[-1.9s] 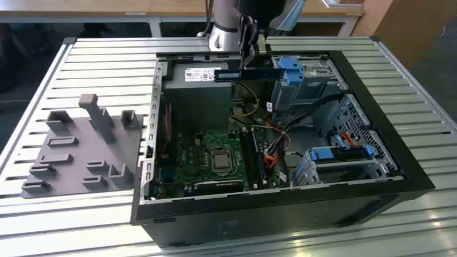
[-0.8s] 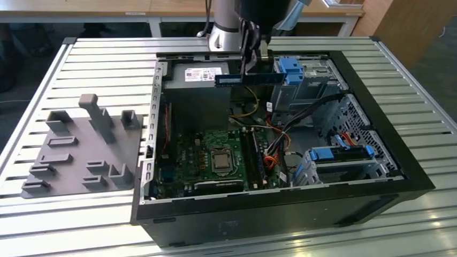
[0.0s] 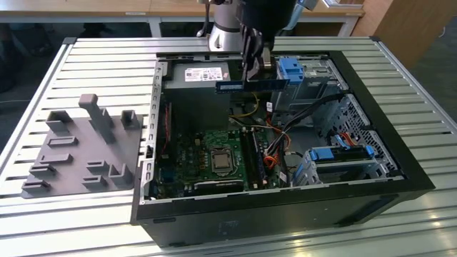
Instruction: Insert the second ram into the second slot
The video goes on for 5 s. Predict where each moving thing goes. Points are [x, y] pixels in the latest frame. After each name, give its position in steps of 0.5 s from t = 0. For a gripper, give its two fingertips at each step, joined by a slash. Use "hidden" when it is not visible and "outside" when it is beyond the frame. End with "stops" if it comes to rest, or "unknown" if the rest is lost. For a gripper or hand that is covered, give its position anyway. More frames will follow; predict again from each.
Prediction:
blue RAM stick: [252, 86] [253, 90] [254, 93] [254, 94] [254, 94] [254, 94] [254, 95] [255, 96] stops
gripper: [247, 94]/[247, 95] [248, 98]/[248, 100] [249, 102]/[249, 104] stops

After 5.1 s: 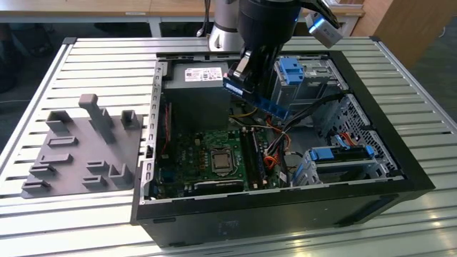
blue RAM stick: [256, 99] [256, 100] [256, 102] [256, 104] [256, 106] [256, 109] [255, 111] [254, 114] [254, 116] [253, 119] [253, 122]
gripper: [250, 105]/[249, 106] [251, 106]/[249, 107] [251, 107]/[249, 108] [251, 108]/[249, 109] [251, 109]/[249, 109] [251, 110]/[249, 110] [251, 111]/[249, 111] [251, 112]/[250, 112] [251, 113]/[250, 113] stops

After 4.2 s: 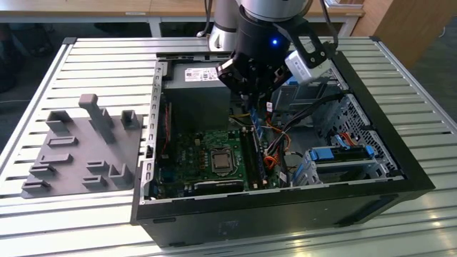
blue RAM stick: [253, 117] [253, 120] [252, 123] [252, 127] [251, 129] [251, 131] [251, 132] [251, 133] [252, 138] [253, 141] [253, 143]
gripper: [251, 113]/[250, 114] [252, 114]/[250, 115] [251, 116]/[249, 117] [251, 120]/[249, 120] [250, 123]/[248, 123] [249, 126]/[247, 126] [249, 126]/[247, 126] [249, 127]/[247, 127] [251, 130]/[249, 130] [252, 134]/[250, 134] [252, 137]/[250, 137]

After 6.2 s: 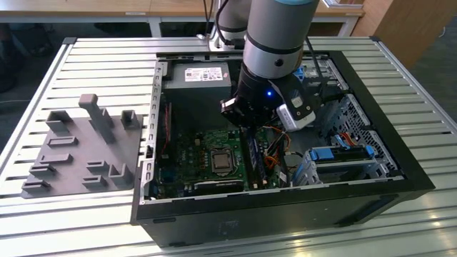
blue RAM stick: [252, 146] [252, 148] [251, 149] [251, 150] [252, 152] [251, 153] stops
gripper: [251, 140]/[249, 140] [251, 143]/[249, 143] [251, 145]/[249, 145] [251, 145]/[249, 145] [252, 147]/[250, 147] [252, 150]/[251, 150] stops

